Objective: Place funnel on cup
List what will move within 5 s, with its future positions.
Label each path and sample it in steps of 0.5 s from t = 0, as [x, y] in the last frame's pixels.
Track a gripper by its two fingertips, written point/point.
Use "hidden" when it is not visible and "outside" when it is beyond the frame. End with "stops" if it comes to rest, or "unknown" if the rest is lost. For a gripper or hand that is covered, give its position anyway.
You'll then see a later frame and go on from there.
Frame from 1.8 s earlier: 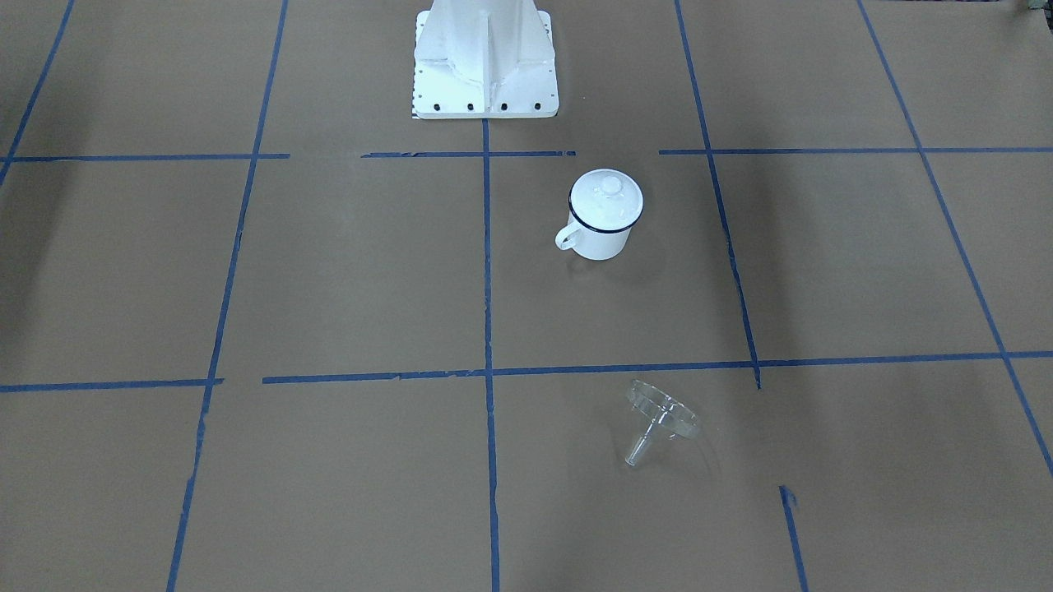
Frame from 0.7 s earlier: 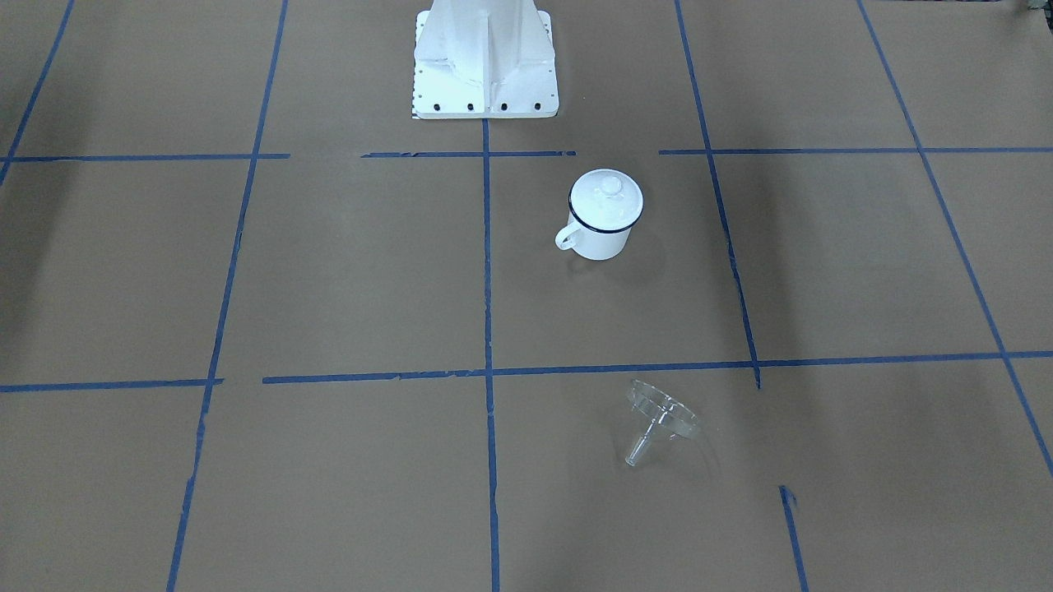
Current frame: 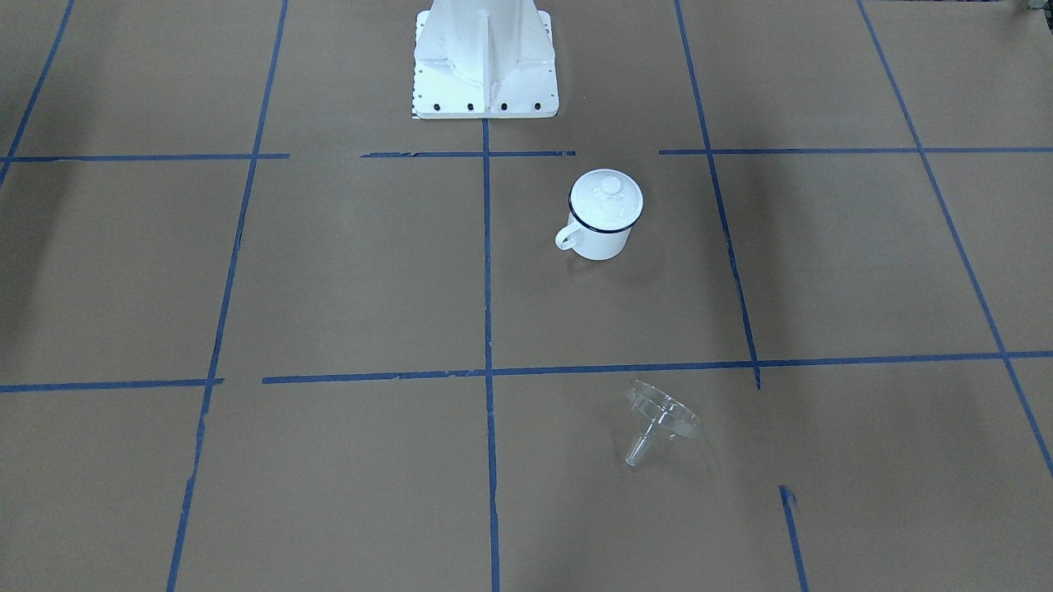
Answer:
white round lid with knob: [605, 196] [605, 196] [605, 196] [605, 196] [605, 196] [605, 196] [608, 193] [613, 188] [618, 182] [649, 177] [683, 171]
robot's left gripper: outside outside/[999, 233] [918, 220]/[866, 230] [746, 212]/[693, 231] [650, 181]/[601, 202] [636, 177]/[590, 199] [634, 182]/[592, 202] [623, 187]/[598, 200] [630, 172]/[611, 181] [705, 147]/[686, 154] [705, 161]/[689, 168]

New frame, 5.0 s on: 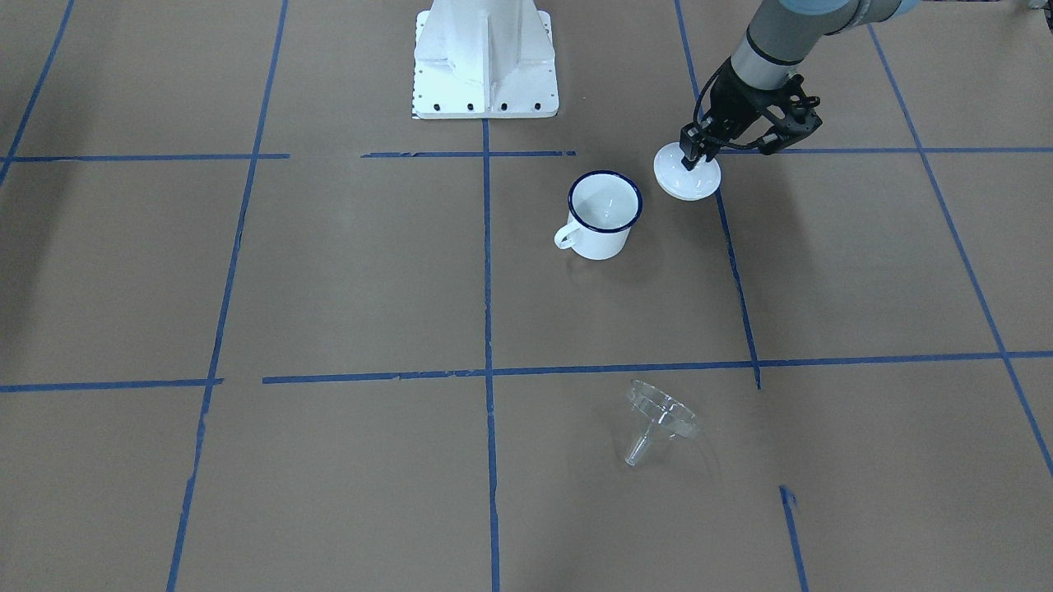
white round lid with knob: [686, 171] [676, 189] [675, 194] stops
robot's left gripper: [703, 162]/[687, 169] [688, 180]/[673, 188] [691, 189]/[675, 197] [722, 184]/[682, 204] [718, 245]/[694, 274] [705, 317]/[707, 347] [700, 386]/[709, 416] [684, 409]/[691, 437] [673, 412]/[678, 435] [672, 417]/[677, 434] [673, 424]/[678, 439]

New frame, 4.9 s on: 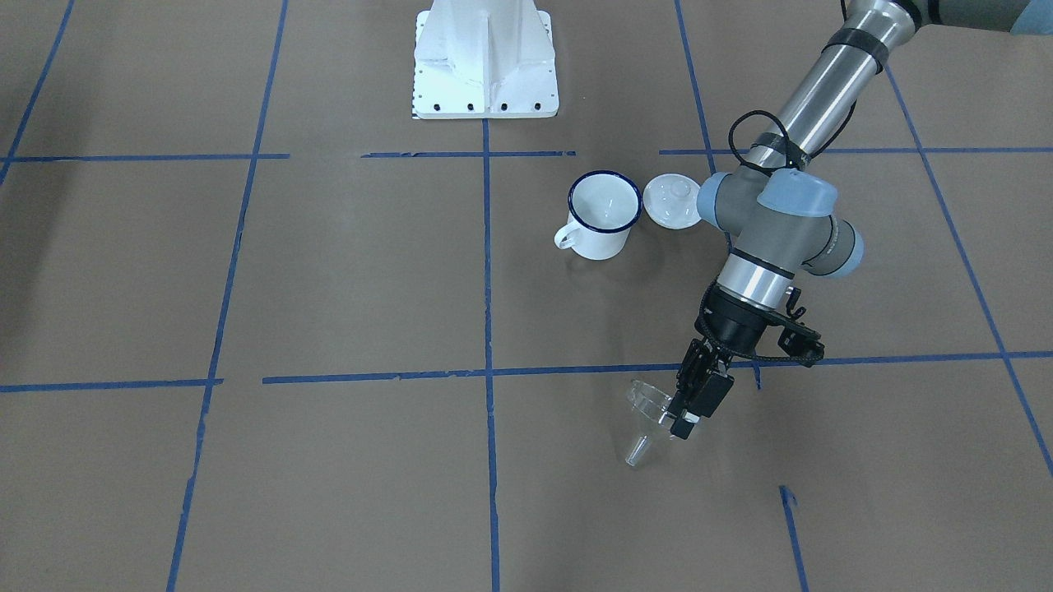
clear funnel: [660, 421] [661, 426] [657, 394] [650, 337] [643, 281] [629, 234] [609, 197] stops
robot's left gripper: [674, 422]/[678, 438] [670, 431]/[673, 442] [664, 437]/[665, 438] [630, 379]/[630, 380] [630, 283]/[629, 284] [618, 211]/[617, 213] [598, 198]/[597, 200] [593, 217]/[592, 219] [592, 219]/[591, 221] stops

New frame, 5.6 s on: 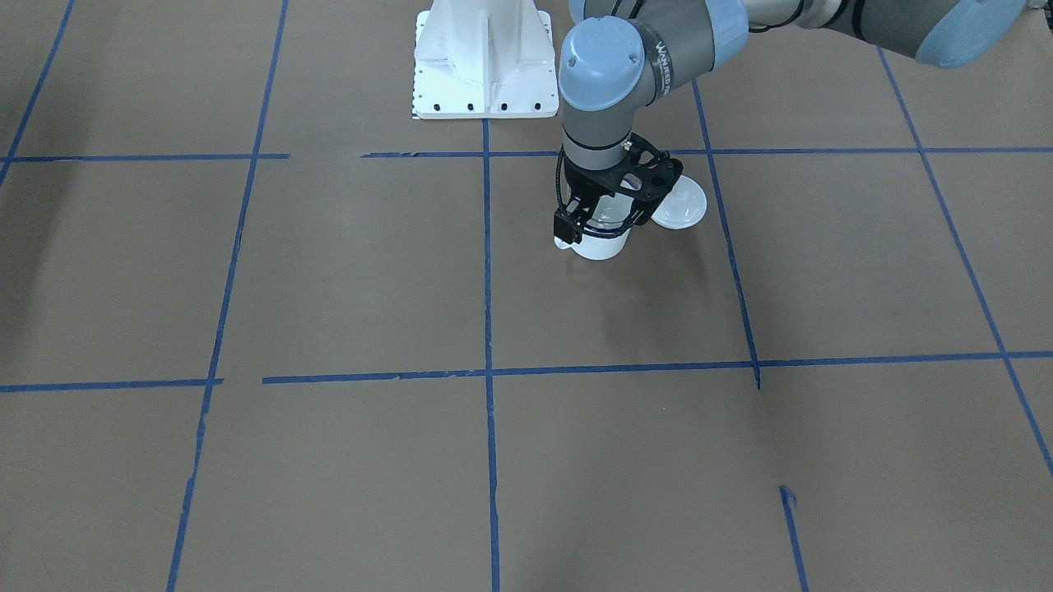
robot's left gripper: [607, 201]/[578, 239] [686, 206]/[635, 237] [868, 246]/[805, 259] outside outside outside outside outside outside outside outside

